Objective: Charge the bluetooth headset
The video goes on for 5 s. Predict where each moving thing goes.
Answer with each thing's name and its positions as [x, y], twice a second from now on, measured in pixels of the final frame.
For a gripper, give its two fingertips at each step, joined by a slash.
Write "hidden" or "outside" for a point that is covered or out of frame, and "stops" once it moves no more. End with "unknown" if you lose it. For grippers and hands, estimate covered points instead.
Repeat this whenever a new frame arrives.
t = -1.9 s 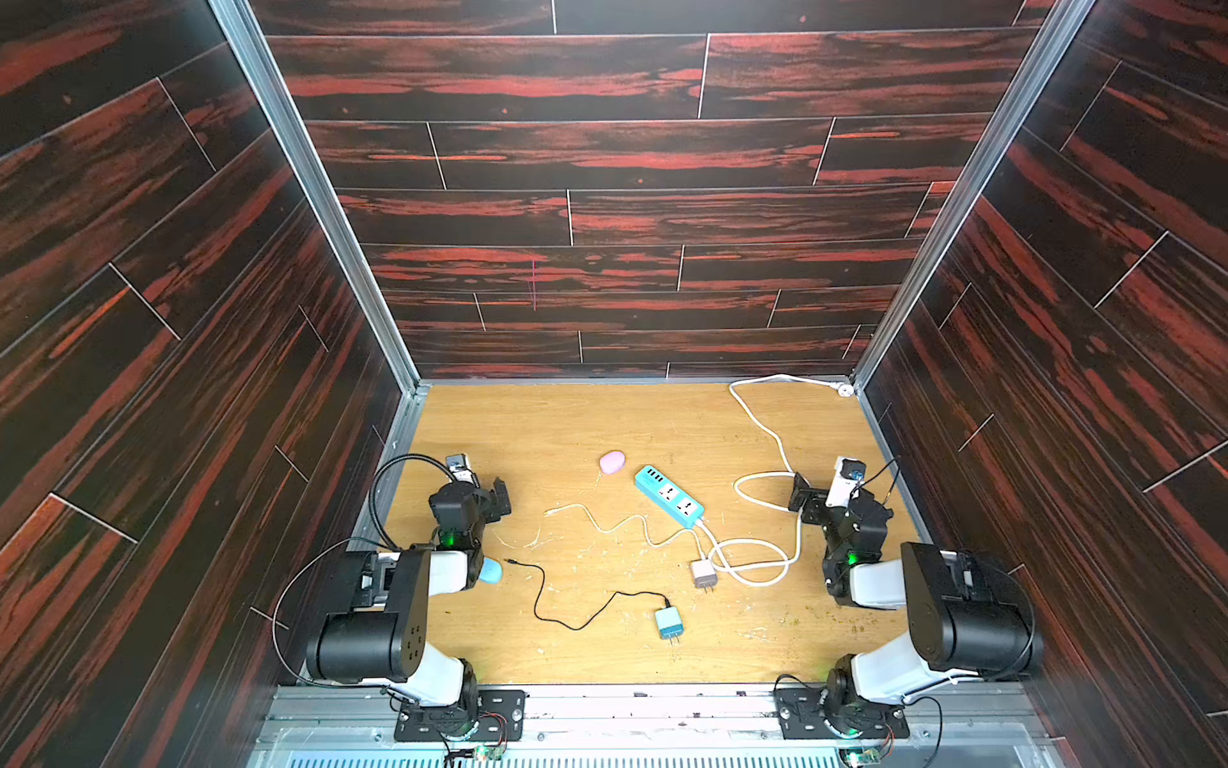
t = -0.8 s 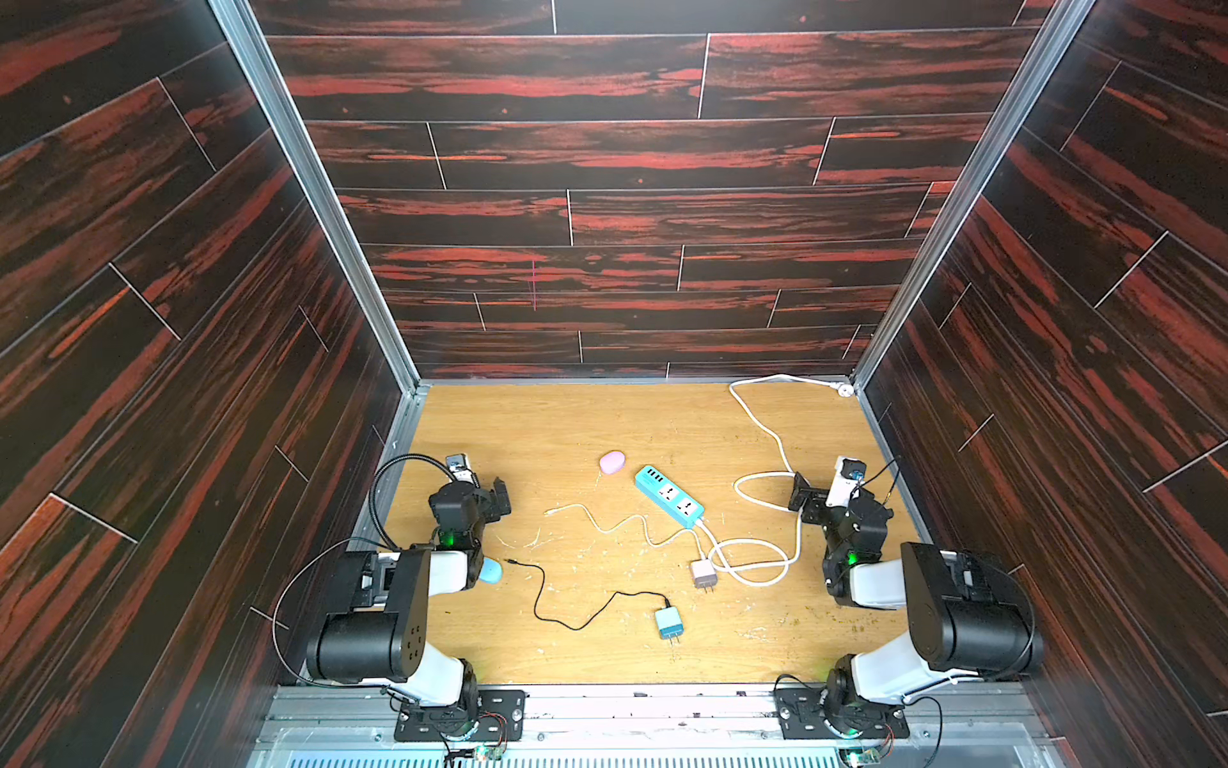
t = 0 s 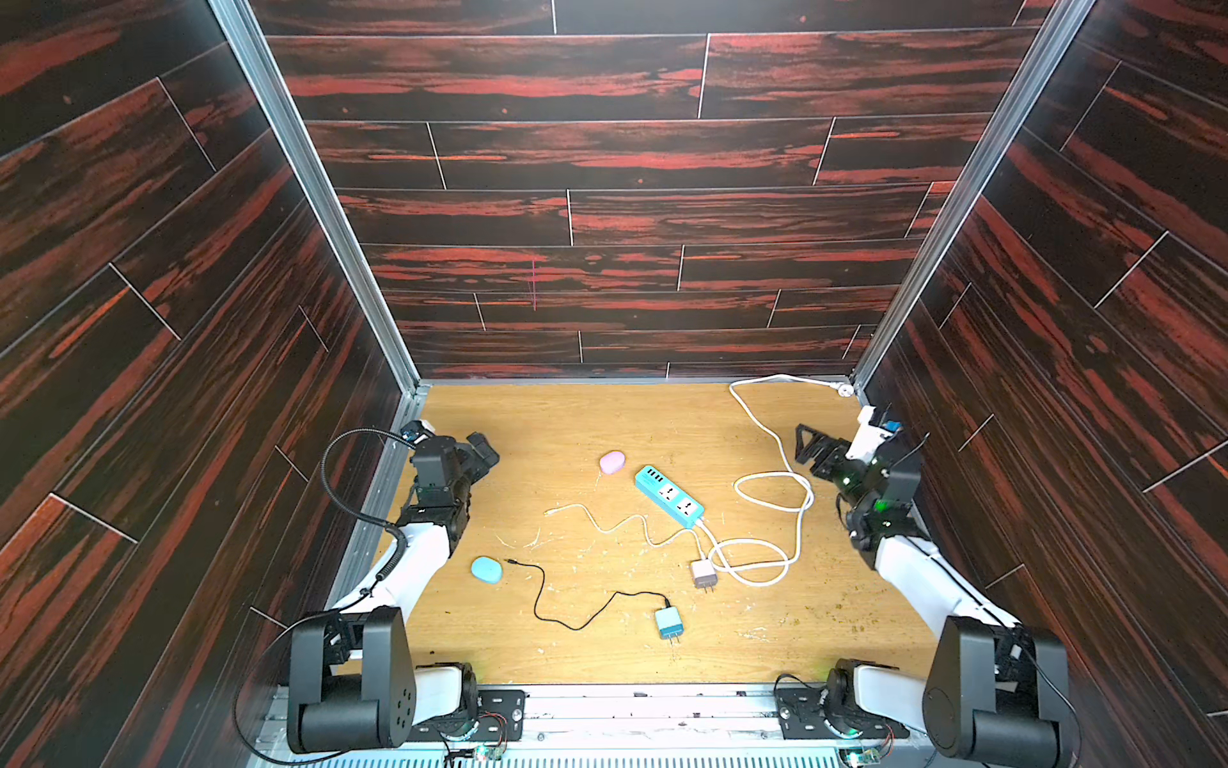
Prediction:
pink charger plug: [704, 574] [704, 574] [704, 574] [704, 574] [704, 574] [704, 574] [704, 574] [701, 576] [681, 547] [659, 522] [650, 517]
thin white charging cable: [629, 522] [629, 522] [629, 522] [629, 522] [629, 522] [629, 522] [629, 522] [629, 522] [623, 510] [614, 498] [609, 493]
robot's left gripper: [447, 464]/[483, 437] [519, 481]/[556, 463] [550, 514]/[583, 503] [560, 528]/[593, 520] [568, 534]/[601, 526] [569, 533]/[602, 525] [569, 534]/[602, 526] [570, 534]/[603, 526] [571, 528]/[603, 520] [599, 521]/[630, 520] [624, 522]/[657, 525]
robot's right gripper: [801, 426]/[837, 440] [788, 430]/[800, 447] [734, 462]/[749, 472] [697, 536]/[721, 540] [689, 556]/[716, 556] [687, 562]/[714, 562] [683, 567]/[710, 565] [686, 570]/[707, 568] [674, 543]/[692, 543] [645, 512]/[660, 515] [640, 507]/[654, 512]

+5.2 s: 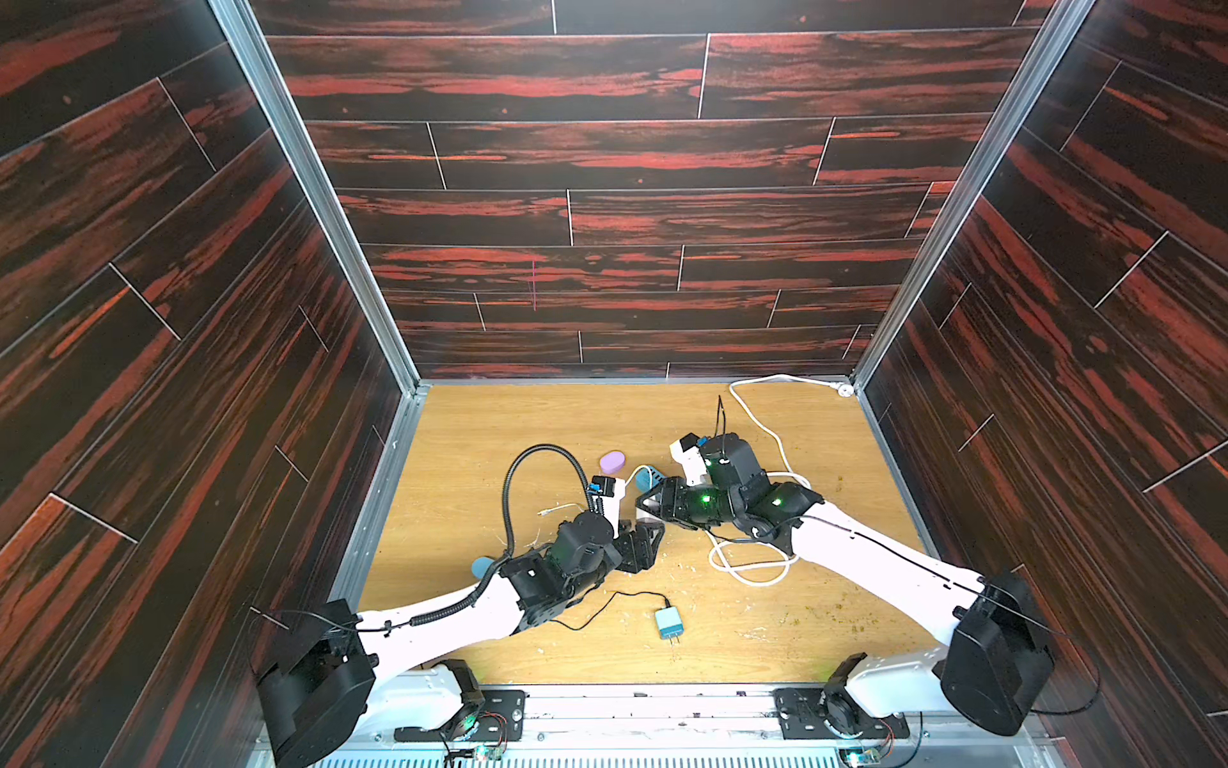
thin white charging cable: [608, 492] [606, 492] [609, 491] [611, 488] [607, 488] [612, 493] [631, 504] [645, 503] [659, 505] stops
robot's left gripper: [632, 524]/[663, 528] [638, 522]/[662, 525] [645, 521]/[657, 523] [641, 522]/[652, 523] [628, 519]/[640, 521] [627, 525]/[637, 529] [640, 535]/[648, 541] [647, 537]/[654, 542] [659, 540]/[665, 545] [664, 545]/[669, 551] [645, 539]/[659, 550]
robot's right gripper: [638, 503]/[651, 508] [638, 508]/[651, 514] [637, 506]/[650, 511] [638, 501]/[660, 508] [667, 502]/[685, 506] [670, 512]/[673, 509] [672, 529]/[667, 518] [664, 540]/[659, 528] [662, 539]/[656, 528] [662, 539]/[658, 533] [658, 526]/[656, 521]

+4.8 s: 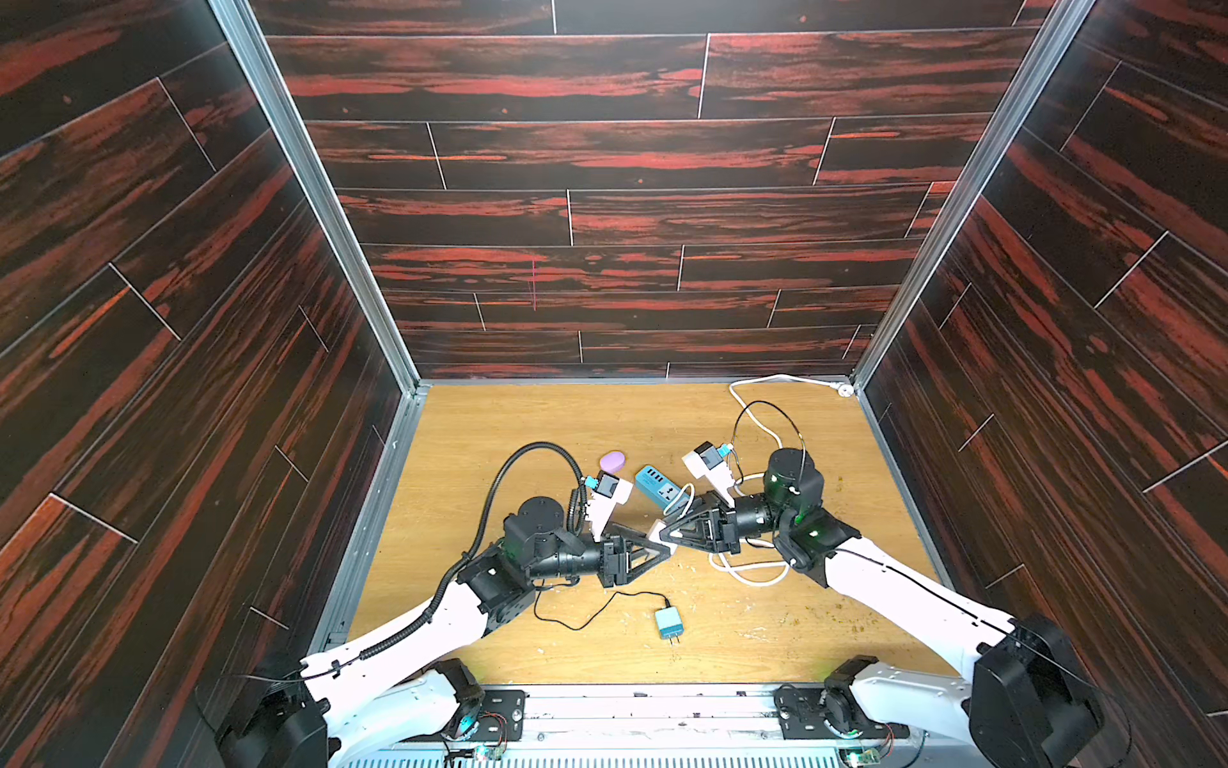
pink charger plug: [660, 534] [656, 528] [656, 523] [656, 521] [656, 520] [662, 522] [670, 513] [680, 501] [685, 488] stops
thin white charging cable: [666, 507] [666, 501] [666, 498] [666, 494] [666, 493] [656, 493] [635, 497] [629, 489] stops
robot's left gripper: [659, 542]/[668, 551] [612, 538]/[634, 548] [622, 532]/[649, 543] [659, 510]/[683, 524] [679, 521]/[680, 522] [647, 522]/[648, 522] [606, 517]/[606, 517] [598, 506]/[599, 506] stops
robot's right gripper: [660, 535]/[657, 529] [656, 520]/[655, 515] [655, 516]/[654, 512] [656, 512]/[654, 508] [655, 512]/[653, 508] [663, 514]/[662, 510] [666, 506]/[671, 502] [673, 492]/[682, 487] [670, 475]/[679, 470] stops

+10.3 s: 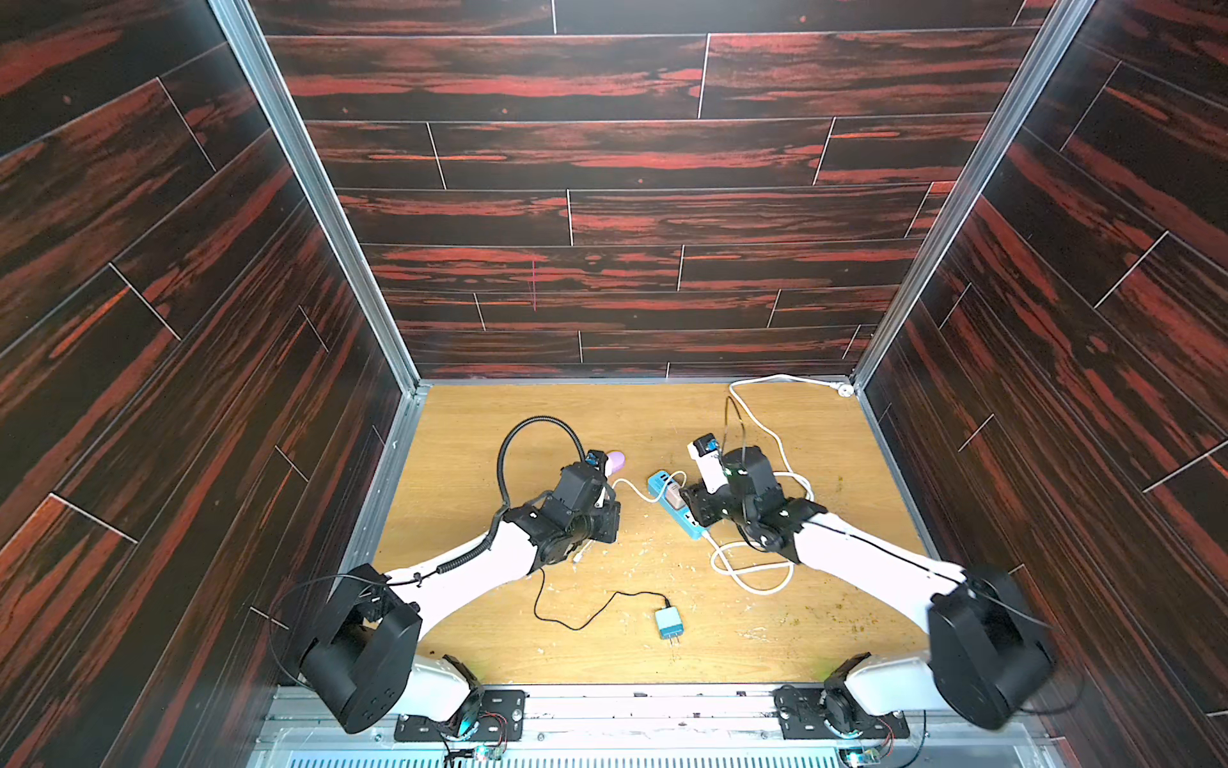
thin white charging cable: [626, 490] [634, 487] [643, 490] [644, 491] [650, 485] [660, 480] [672, 479] stops
robot's left gripper: [612, 511]/[613, 511] [630, 498]/[631, 498] [643, 502]/[644, 502] [648, 496]/[649, 496] [629, 497]/[648, 498] [588, 517]/[617, 518] [605, 518]/[627, 517] [624, 516]/[633, 516] [630, 517]/[631, 517] [625, 521]/[627, 521] [630, 534]/[632, 534]
robot's right gripper: [681, 492]/[698, 484] [647, 542]/[659, 530] [630, 539]/[642, 527] [629, 533]/[632, 529] [631, 529]/[631, 529] [644, 510]/[644, 510] [651, 501]/[651, 501] [655, 493]/[656, 493] [656, 492]/[656, 492] [659, 517]/[666, 512] [663, 528]/[669, 519]

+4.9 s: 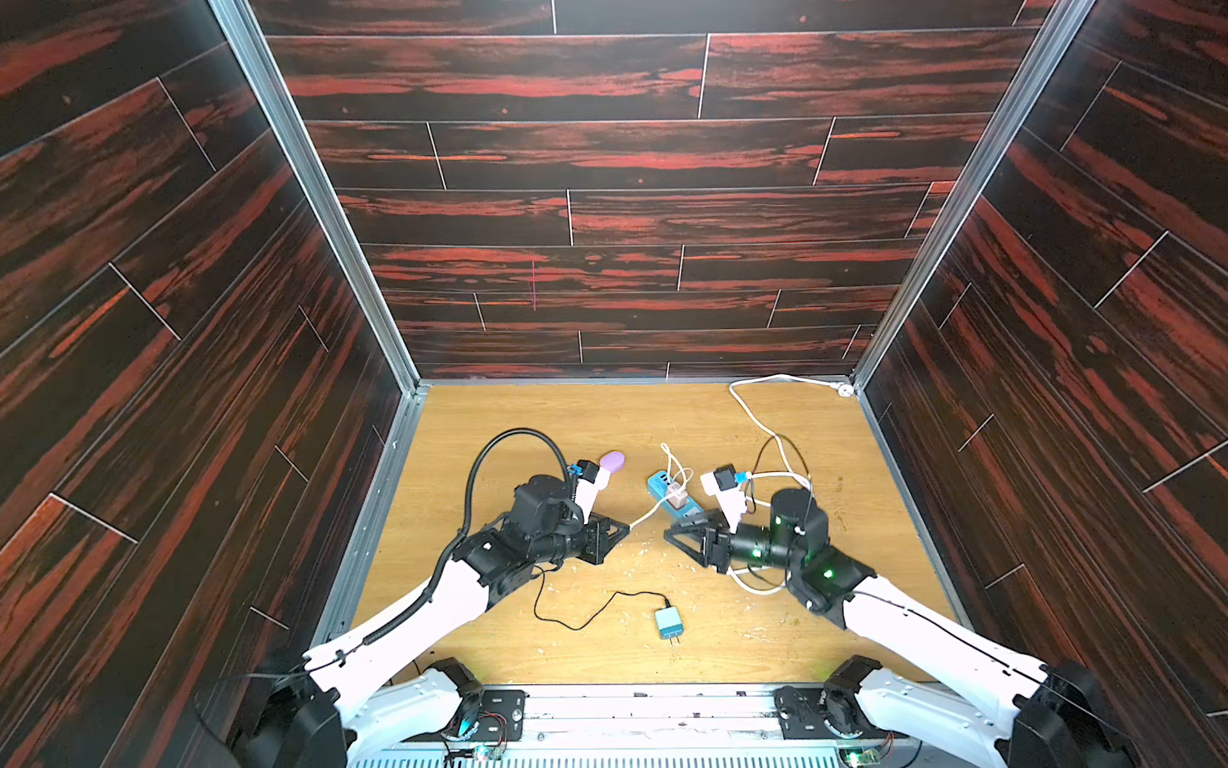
robot's left gripper: [627, 530]/[629, 530] [636, 545]/[638, 546] [637, 539]/[638, 540] [642, 544]/[643, 545] [642, 544]/[643, 545] [639, 539]/[647, 545] [595, 503]/[623, 508] [566, 483]/[603, 472] [589, 471]/[624, 456] stops
robot's right gripper: [665, 534]/[671, 525] [649, 521]/[654, 508] [651, 539]/[651, 526] [650, 539]/[649, 525] [649, 548]/[647, 541] [648, 546]/[648, 545] [653, 528]/[653, 528] [663, 510]/[663, 510] stops

